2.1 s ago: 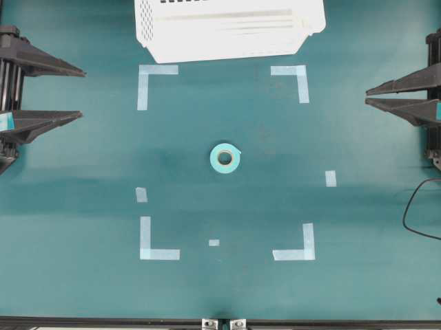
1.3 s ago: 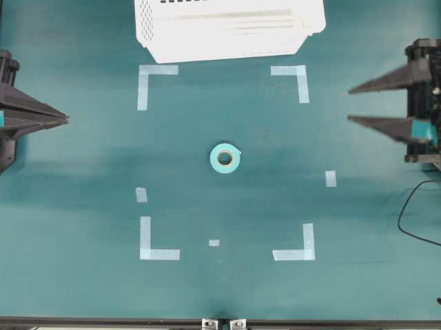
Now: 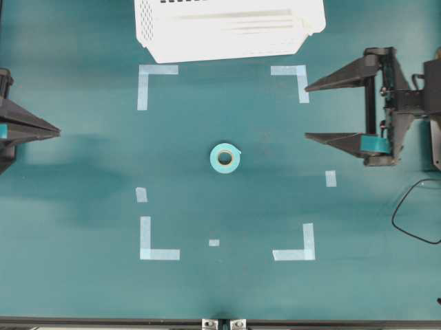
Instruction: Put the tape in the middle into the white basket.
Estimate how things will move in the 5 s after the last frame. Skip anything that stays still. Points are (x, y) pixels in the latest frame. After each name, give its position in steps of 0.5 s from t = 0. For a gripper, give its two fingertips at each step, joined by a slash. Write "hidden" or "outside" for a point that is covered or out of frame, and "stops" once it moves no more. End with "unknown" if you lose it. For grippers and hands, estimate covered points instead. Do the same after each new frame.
right gripper: (305, 89)/(305, 135) (273, 97)/(273, 140) (257, 104)/(257, 145) (244, 115)/(244, 155) (236, 123)/(236, 162) (229, 129)/(229, 166) (226, 133)/(225, 169) (223, 137)/(223, 172) (222, 140)/(221, 174) stops

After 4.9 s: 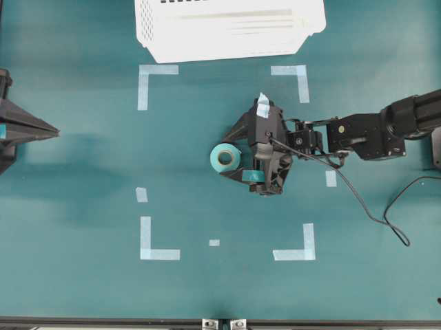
teal tape roll: (225, 158) (225, 158) (226, 156) (229, 157) (228, 143) (231, 125) (232, 119) (234, 92) (244, 39) (245, 5) hidden
right gripper: (221, 141)/(219, 173) (218, 142)/(215, 173) (217, 141)/(214, 170) (220, 141)/(218, 170) (218, 126)/(216, 158) (220, 107)/(217, 142) (221, 100)/(218, 136) (224, 72)/(219, 109) (237, 17)/(228, 52) (238, 2)/(227, 18) (235, 0)/(223, 2)

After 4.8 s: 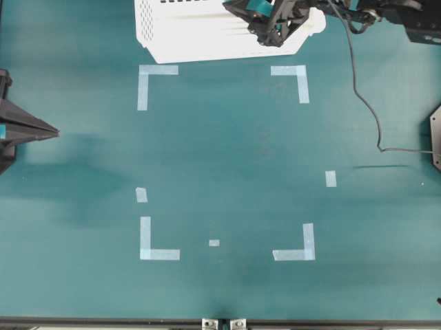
right gripper: (235, 0)/(223, 3) (234, 0)/(223, 0) (234, 0)/(223, 0) (234, 0)/(222, 0) (231, 9)/(221, 41) (230, 53)/(224, 96) (243, 76)/(241, 119) (269, 83)/(269, 126) (310, 81)/(310, 126) (350, 79)/(348, 125) (369, 85)/(367, 128)

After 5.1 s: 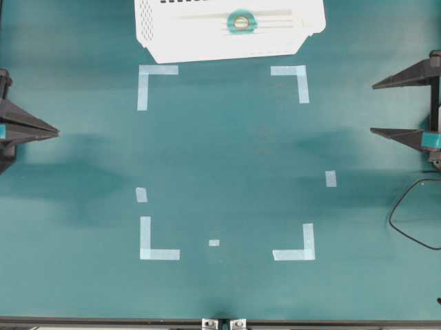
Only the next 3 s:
right gripper: (372, 87)/(370, 129) (375, 93)/(373, 134) (376, 99)/(375, 139) stops

